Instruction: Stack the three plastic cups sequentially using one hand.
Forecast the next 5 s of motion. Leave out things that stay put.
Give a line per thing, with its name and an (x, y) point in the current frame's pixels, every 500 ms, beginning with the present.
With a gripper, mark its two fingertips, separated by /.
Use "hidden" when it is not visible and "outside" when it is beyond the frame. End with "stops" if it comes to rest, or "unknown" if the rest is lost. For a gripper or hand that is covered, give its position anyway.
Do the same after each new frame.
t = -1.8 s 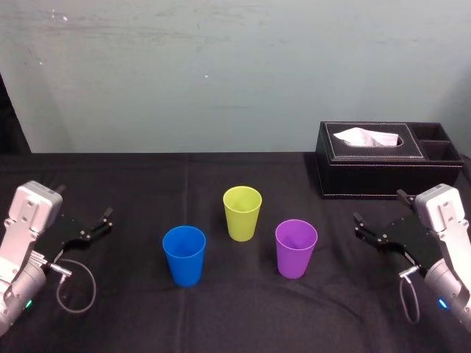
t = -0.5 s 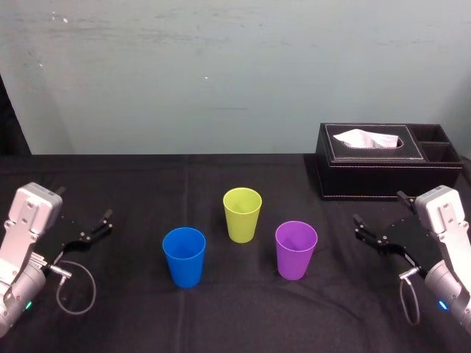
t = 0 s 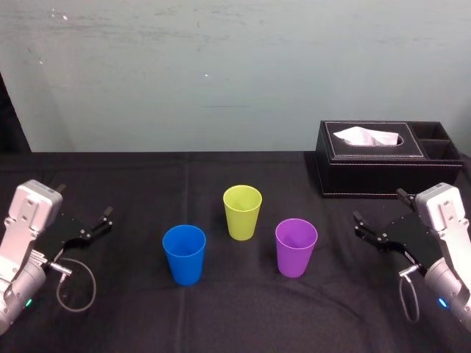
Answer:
purple plastic cup: (295, 248) (295, 248) (295, 248) (295, 248) (295, 248) (295, 248) (296, 247) (296, 247) (295, 248) (296, 246) (289, 228)
robot's right gripper: (356, 213)/(397, 192) (355, 232)/(394, 214) (327, 268)/(362, 247) (292, 276)/(326, 254) (284, 264)/(319, 245) (280, 257)/(315, 237) (279, 253)/(315, 234) (275, 249)/(311, 231) (273, 248)/(308, 230) (276, 246)/(304, 233) (271, 228)/(298, 213)

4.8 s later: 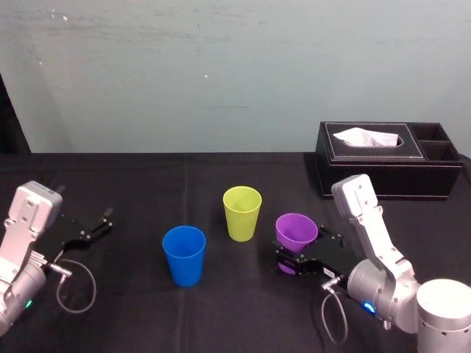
purple plastic cup: (295, 243) (280, 205) (266, 179) (251, 171) (243, 167) (243, 170) (243, 172) (242, 175) (241, 180) (241, 196) (242, 204)
robot's right gripper: (275, 241)/(302, 227) (264, 205)/(291, 189) (240, 171)/(267, 156) (223, 165)/(250, 150) (224, 166)/(250, 152) (224, 168)/(251, 154) (223, 171)/(250, 156) (224, 175)/(250, 160) (222, 179)/(247, 165) (220, 181)/(249, 165) (218, 182)/(253, 163)

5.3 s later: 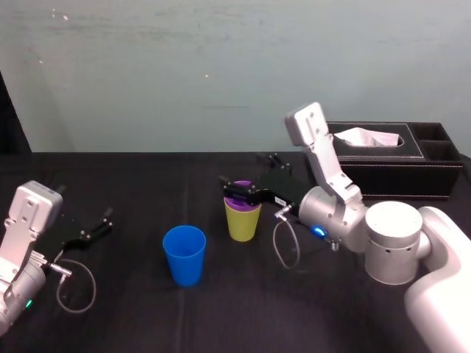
robot's right gripper: (221, 177)/(256, 157) (236, 199)/(269, 175) (226, 256)/(255, 226) (206, 277)/(234, 246) (196, 276)/(225, 246) (184, 275)/(213, 245) (176, 274)/(205, 244) (172, 276)/(201, 246) (169, 276)/(198, 246) stops

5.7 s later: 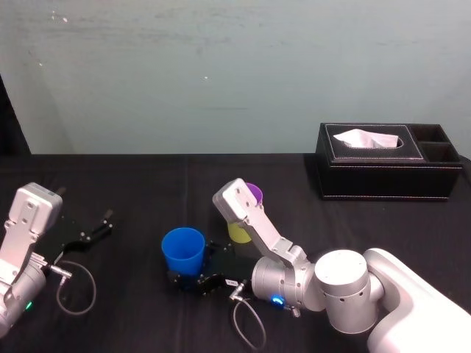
blue plastic cup: (184, 257) (192, 238) (199, 219) (208, 193) (223, 166) (238, 159) (243, 165) (241, 172) (240, 179) (241, 182) (242, 200)
robot's right gripper: (169, 271)/(192, 248) (170, 270)/(191, 249) (183, 247)/(205, 228) (190, 206)/(213, 189) (207, 173)/(231, 157) (225, 169)/(248, 155) (226, 175)/(249, 162) (227, 180)/(250, 167) (225, 190)/(248, 176) (226, 192)/(250, 180) (223, 194)/(253, 178)

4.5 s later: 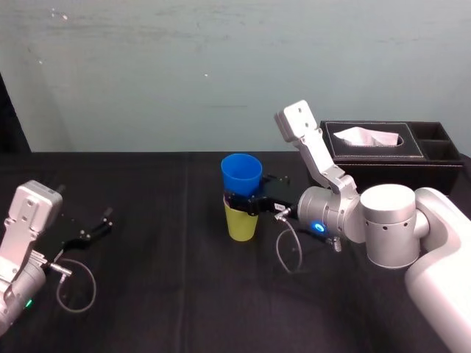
blue plastic cup: (241, 182) (242, 200) stops
robot's right gripper: (226, 192)/(250, 180) (223, 194)/(253, 178) (222, 195)/(255, 177) (234, 175)/(269, 158) (280, 187)/(320, 174) (310, 200)/(354, 192) stops

